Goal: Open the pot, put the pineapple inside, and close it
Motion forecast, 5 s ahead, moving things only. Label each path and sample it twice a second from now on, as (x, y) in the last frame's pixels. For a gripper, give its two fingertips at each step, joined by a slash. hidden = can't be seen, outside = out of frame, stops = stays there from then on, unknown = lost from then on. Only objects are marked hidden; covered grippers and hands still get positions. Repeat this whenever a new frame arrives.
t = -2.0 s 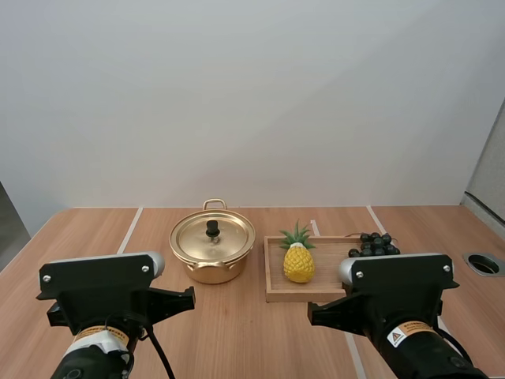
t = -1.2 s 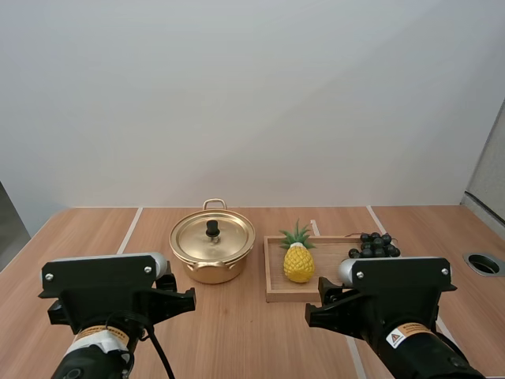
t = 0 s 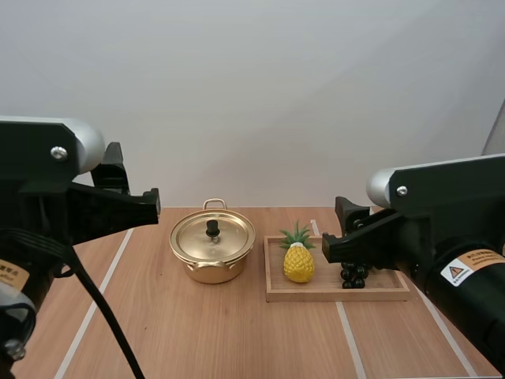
left gripper: (0, 140)/(114, 144) (0, 162)/(120, 164) (5, 177)/(125, 179) (26, 124)/(135, 130) (61, 80)/(158, 95) (99, 91)/(183, 116) (116, 120)/(186, 148) (119, 123)/(187, 152) (129, 138)/(188, 167) (158, 172)/(199, 195) (187, 207)/(210, 223)
right gripper: (340, 198)/(446, 193) (336, 214)/(441, 207) (333, 228)/(435, 218) (339, 224)/(378, 192) (338, 214)/(329, 168) (330, 206)/(319, 162) (331, 206)/(319, 161) (331, 204)/(319, 159) stops

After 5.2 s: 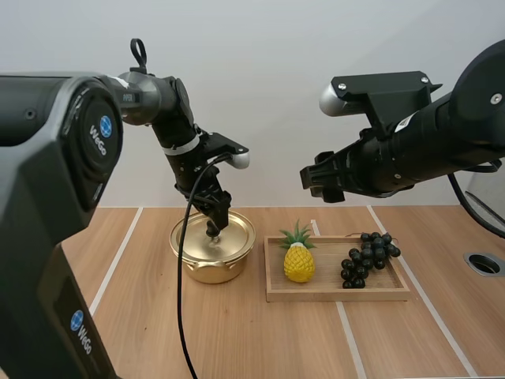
gold pot lid with black knob: (212, 235) (213, 236) (215, 236) (216, 217) (211, 114) (202, 3) hidden hidden hidden hidden hidden
left gripper: (198, 220)/(215, 235) (203, 224)/(216, 235) (207, 227)/(216, 236) (210, 210)/(217, 218) (203, 109)/(214, 114) (195, 0)/(210, 2) outside outside outside outside outside
right gripper: (331, 201)/(320, 156) (331, 201)/(320, 156) (331, 201)/(320, 156) (331, 201)/(320, 156) (331, 201)/(320, 156) (323, 206)/(316, 164) (305, 220)/(314, 185) (294, 236)/(315, 205) (286, 248)/(309, 222) (278, 260)/(303, 239) (280, 271)/(305, 250)

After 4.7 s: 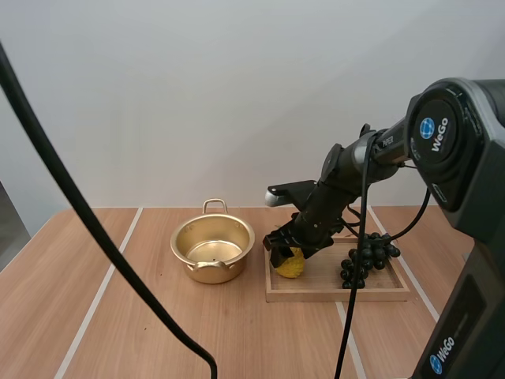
yellow toy pineapple: (293, 253) (300, 254) (303, 255) (302, 255) (301, 254) (301, 223) (301, 172) (297, 117) (269, 87) (308, 45) (353, 14)
right gripper: (275, 265)/(301, 246) (282, 274)/(309, 253) (286, 279)/(313, 257) (285, 278)/(312, 257) (285, 277)/(311, 257) (284, 246)/(312, 226) (284, 196)/(313, 176) (281, 143)/(306, 120) (257, 117)/(273, 89) (293, 75)/(310, 44) (332, 39)/(354, 9)

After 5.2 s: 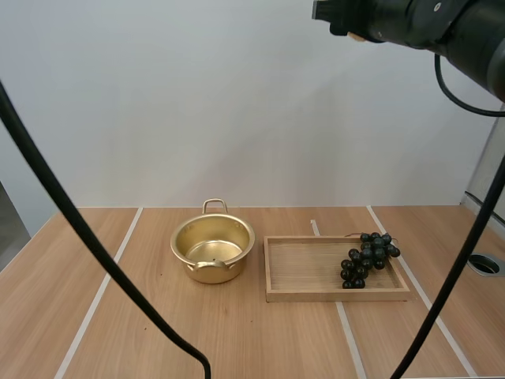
yellow toy pineapple: (358, 11) (218, 130) (214, 159) (210, 187) (207, 210) (208, 213) (209, 215) (212, 230) (212, 233) (211, 236) (211, 238)
right gripper: (336, 34)/(359, 5) (211, 159)/(225, 136) (204, 186)/(222, 163) (197, 212)/(219, 191) (192, 234)/(216, 213) (193, 237)/(218, 215) (195, 239)/(219, 217) (198, 253)/(223, 232) (198, 245)/(222, 221) (199, 236)/(221, 209) (210, 204)/(223, 174)

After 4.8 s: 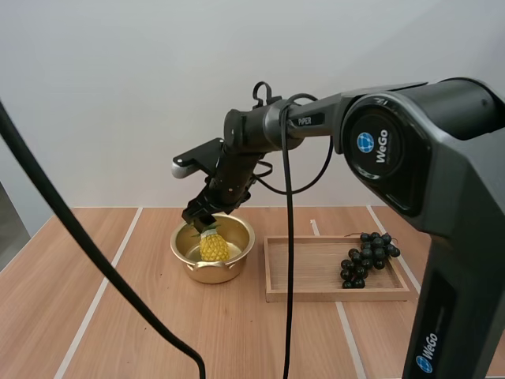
right gripper: (199, 231)/(221, 202) (228, 163)/(225, 132) (279, 101)/(272, 73) (346, 44)/(348, 21) (387, 12)/(397, 0) (393, 11)/(403, 0) stops

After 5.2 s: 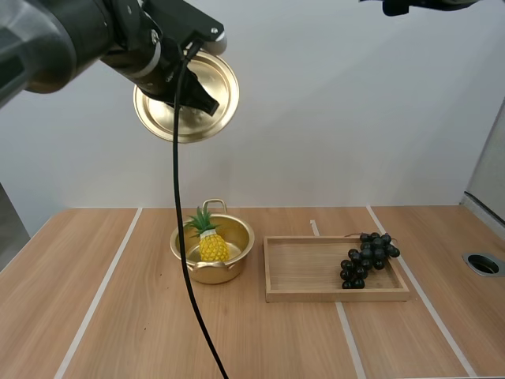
gold pot lid with black knob: (186, 96) (199, 146) (208, 210) (210, 226) (212, 228) (214, 230) (213, 232) stops
left gripper: (177, 89)/(189, 96) (191, 139)/(202, 146) (200, 201)/(209, 208) (203, 219)/(211, 226) (206, 222)/(214, 229) (208, 225)/(215, 232) (207, 226)/(215, 235) (203, 224)/(213, 235) (194, 203)/(208, 222) (178, 146)/(201, 169) (138, 12)/(189, 39)

